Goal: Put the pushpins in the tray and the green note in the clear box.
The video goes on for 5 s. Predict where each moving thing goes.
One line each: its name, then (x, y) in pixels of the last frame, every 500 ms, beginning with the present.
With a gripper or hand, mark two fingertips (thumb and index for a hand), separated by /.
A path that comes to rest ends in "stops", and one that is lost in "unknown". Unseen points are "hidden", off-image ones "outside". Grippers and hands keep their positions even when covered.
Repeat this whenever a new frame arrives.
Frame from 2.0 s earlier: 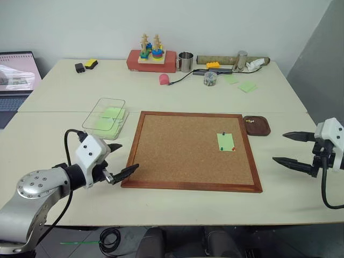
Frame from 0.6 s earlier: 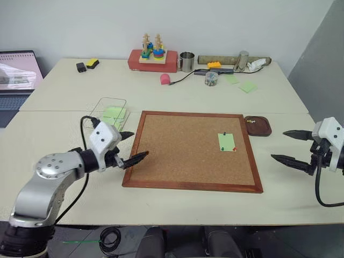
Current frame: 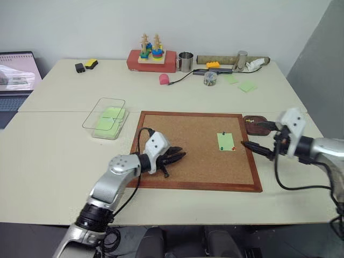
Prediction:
blue pushpin: (224, 134) (224, 134) (224, 134) (224, 129) (224, 125) (247, 119) (254, 122) stops
left gripper: (187, 153)/(183, 148) (187, 153)/(186, 151) (187, 152)/(186, 150) (188, 152)/(186, 150) (188, 152)/(187, 150) (189, 153)/(187, 151) (189, 153)/(188, 151) (190, 153)/(189, 151) (190, 154)/(189, 152) stops
right gripper: (240, 142)/(255, 124) (228, 138)/(239, 125) (220, 135)/(227, 127) (222, 130)/(226, 125) (223, 125)/(224, 123) (246, 119)/(247, 117) (254, 122)/(255, 120) (251, 124)/(261, 117) (245, 136)/(254, 125) (239, 143)/(244, 137) (233, 150)/(234, 148)

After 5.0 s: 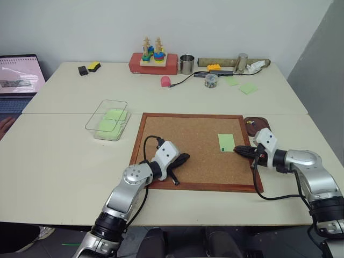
red pushpin: (234, 149) (234, 147) (233, 145) (235, 143) (239, 141) (255, 126) (257, 121) stops
right gripper: (233, 150)/(234, 148) (233, 148)/(234, 146) (232, 146)/(233, 143) (234, 144)/(235, 142) (237, 141)/(238, 139) (254, 126)/(255, 124) (256, 123)/(258, 121) (246, 127)/(262, 117) (224, 148)/(236, 134) (221, 150)/(228, 141) (221, 150)/(223, 146)
human hand: (4, 120)/(12, 117) (5, 121)/(13, 118) (5, 121)/(12, 118) (9, 115)/(19, 111) (15, 104)/(29, 99) outside outside outside outside outside outside

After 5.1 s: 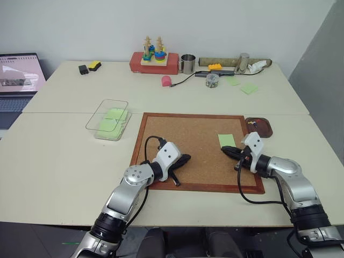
green pushpin: (223, 149) (219, 141) (214, 134) (210, 129) (206, 133) (203, 133) (231, 120) (253, 115) (257, 122) (260, 126) hidden
green paper note: (227, 143) (223, 133) (218, 122) (213, 114) (208, 117) (204, 122) (198, 124) (195, 124) (195, 125) (162, 116) (103, 104)
left gripper: (191, 157)/(190, 155) (195, 147)/(195, 145) (201, 135)/(201, 133) (206, 125)/(206, 123) (208, 124)/(209, 122) (204, 124)/(205, 123) (199, 126)/(199, 124) (196, 127)/(197, 124) (196, 127)/(197, 125) (163, 118)/(163, 116) (105, 108)/(104, 105)
right gripper: (221, 149)/(222, 147) (217, 142)/(218, 140) (213, 135)/(214, 133) (208, 130)/(209, 128) (204, 134)/(205, 131) (201, 134)/(202, 131) (229, 120)/(231, 118) (251, 116)/(253, 114) (256, 123)/(258, 120) (236, 129)/(247, 111) (202, 134)/(206, 105)

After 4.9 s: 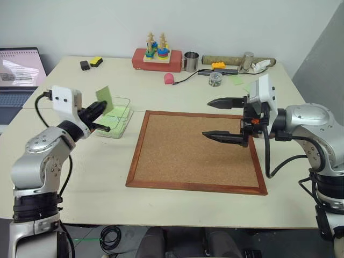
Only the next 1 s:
green paper note: (104, 101) (106, 108) (110, 113)
left gripper: (106, 104)/(106, 101) (105, 114)/(96, 107) (106, 122)/(85, 109)
right gripper: (202, 133)/(207, 104) (209, 133)/(215, 105) (218, 131)/(227, 105)

